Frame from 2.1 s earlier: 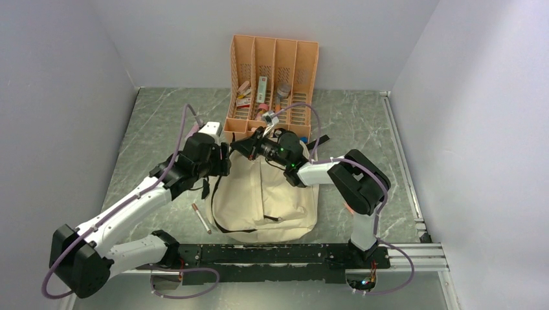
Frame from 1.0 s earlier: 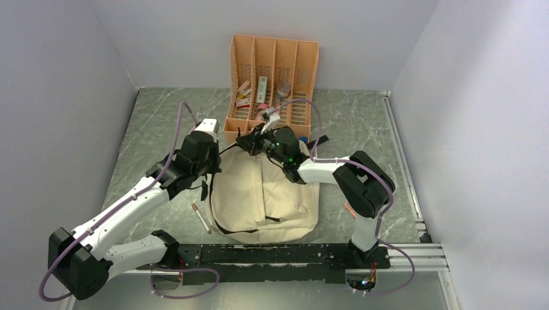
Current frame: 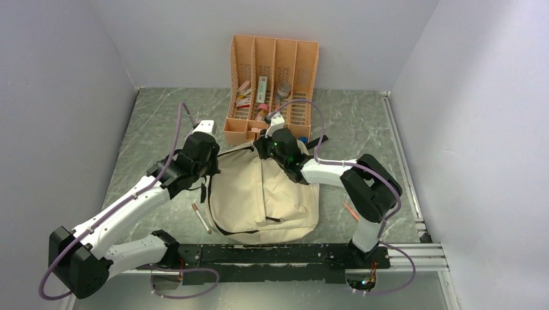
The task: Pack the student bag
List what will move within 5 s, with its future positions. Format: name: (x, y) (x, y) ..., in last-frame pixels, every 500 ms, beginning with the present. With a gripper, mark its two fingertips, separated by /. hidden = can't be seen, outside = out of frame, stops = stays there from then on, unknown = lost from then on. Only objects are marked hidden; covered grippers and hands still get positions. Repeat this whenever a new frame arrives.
robot's left gripper: (215, 162)/(215, 162) (215, 163)/(216, 163) (217, 154)/(217, 154) (211, 141)/(224, 141) (216, 162)/(227, 161) (223, 173)/(233, 171) (223, 176)/(232, 174) (225, 177)/(235, 175) (242, 173)/(257, 176) (247, 178)/(252, 179) (248, 178)/(248, 178)
robot's right gripper: (257, 142)/(257, 142) (265, 139)/(271, 137) (276, 149)/(284, 145) (260, 197)/(265, 189) (253, 213)/(257, 204) (254, 205)/(254, 205) (256, 181)/(256, 181) (265, 159)/(265, 159) (266, 155)/(266, 155) (267, 152)/(267, 152) (268, 147)/(269, 147)

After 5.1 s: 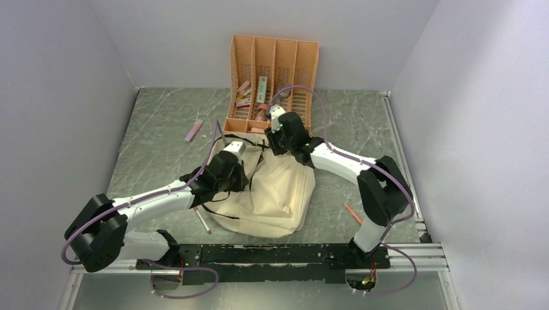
robot's left gripper: (248, 181)/(248, 181) (251, 186)/(251, 186) (262, 193)/(262, 193) (258, 197)/(258, 197) (258, 198)/(258, 198) (258, 198)/(258, 198) (251, 193)/(258, 193) (238, 178)/(251, 177) (191, 197)/(204, 189) (186, 215)/(199, 206) (193, 219)/(202, 213)
robot's right gripper: (270, 145)/(276, 141) (278, 141)/(293, 138) (272, 170)/(291, 166) (259, 193)/(275, 187) (263, 190)/(274, 186) (268, 185)/(268, 185) (273, 175)/(273, 175) (274, 171)/(274, 171) stops

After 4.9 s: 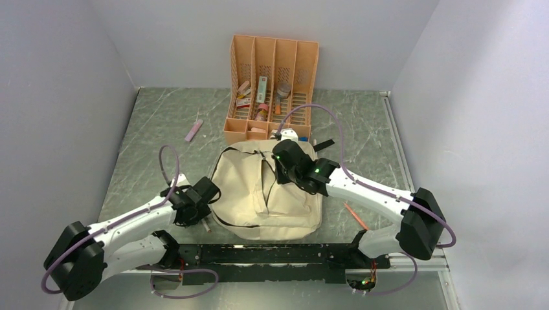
white marker with brown cap: (202, 218) (201, 217) (224, 188) (243, 177) (254, 183) (262, 187) hidden hidden hidden hidden hidden
robot's left gripper: (192, 219)/(203, 212) (199, 214)/(199, 214) (212, 167)/(212, 167) (256, 169)/(256, 169) (265, 177)/(266, 177) (272, 178)/(272, 178) (273, 175)/(280, 175) (258, 169)/(267, 170) (211, 137)/(225, 135) (189, 110)/(205, 110) (184, 126)/(199, 126)

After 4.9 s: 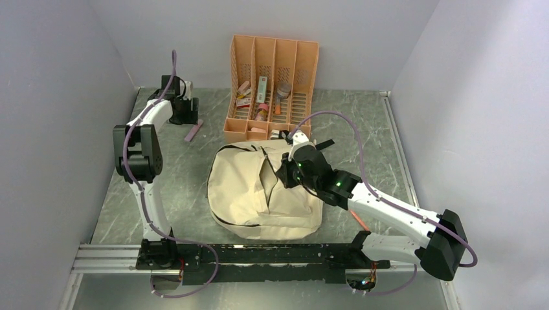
pink highlighter: (194, 131) (193, 131) (197, 132) (208, 147) (224, 170) (243, 185) (262, 185) (269, 181) hidden hidden hidden
robot's left gripper: (183, 124)/(198, 124) (186, 127)/(200, 128) (196, 127)/(202, 128) (201, 123)/(205, 123) (225, 150)/(230, 150) (249, 177)/(253, 177) (266, 179)/(270, 179) (277, 170)/(281, 170) (277, 172)/(286, 172) (278, 173)/(286, 173) (278, 175)/(285, 176)
robot's right gripper: (277, 173)/(277, 173) (277, 173)/(277, 173) (277, 173)/(277, 173) (277, 173)/(277, 173) (279, 170)/(279, 170) (280, 169)/(280, 169) (280, 169)/(280, 169) (281, 170)/(281, 170) (282, 170)/(282, 170) (281, 170)/(286, 169) (299, 160)/(315, 162)

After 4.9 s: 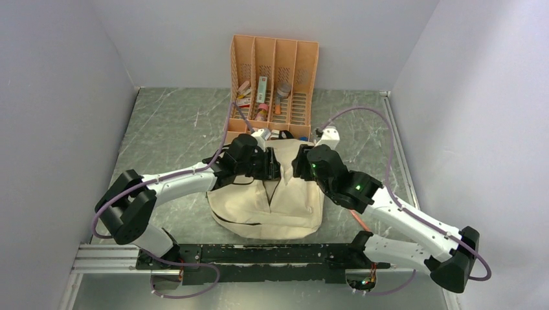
orange pen: (356, 217) (356, 217) (356, 217) (356, 217) (356, 217) (359, 215) hidden hidden (380, 194) stops
robot's left gripper: (278, 175)/(285, 175) (278, 179)/(285, 180) (280, 180)/(286, 181) (280, 181)/(286, 182) (280, 182)/(286, 183) (280, 182)/(286, 183) (280, 182)/(286, 183) (280, 182)/(286, 183) (282, 183)/(288, 184) (287, 184)/(292, 185) (288, 185)/(293, 186)
robot's right gripper: (293, 161)/(307, 162) (326, 162)/(346, 175) (342, 173)/(355, 193) (351, 191)/(358, 212) (347, 194)/(354, 214) (348, 197)/(354, 213) (350, 203)/(351, 205) (348, 200)/(348, 201) (350, 187)/(351, 190) (361, 181)/(364, 187) (372, 165)/(386, 177)

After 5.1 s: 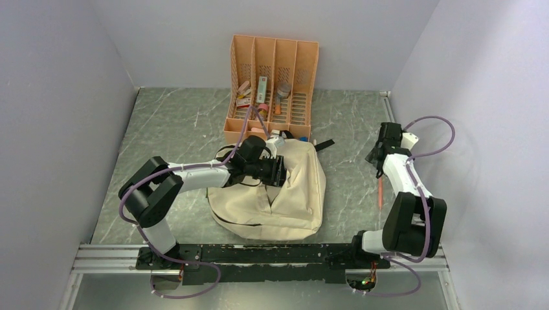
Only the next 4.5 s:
orange pen: (380, 191) (380, 191) (380, 191) (371, 187) (353, 185) (328, 169) (295, 157) (268, 151) (261, 154) (260, 153)
robot's left gripper: (288, 185)/(293, 187) (288, 187)/(293, 188) (288, 188)/(293, 189) (288, 188)/(293, 189) (288, 188)/(293, 189) (276, 175)/(285, 177) (255, 153)/(268, 157) (260, 150)/(275, 157) (268, 151)/(269, 152) (254, 156)/(255, 156)
robot's right gripper: (376, 163)/(392, 176) (374, 166)/(387, 174) (376, 177)/(383, 182) (377, 179)/(378, 180) (358, 176)/(359, 177) (345, 141)/(346, 141) (308, 125)/(309, 126) (269, 129)/(270, 130) (267, 136)/(267, 136) (270, 142)/(286, 144)

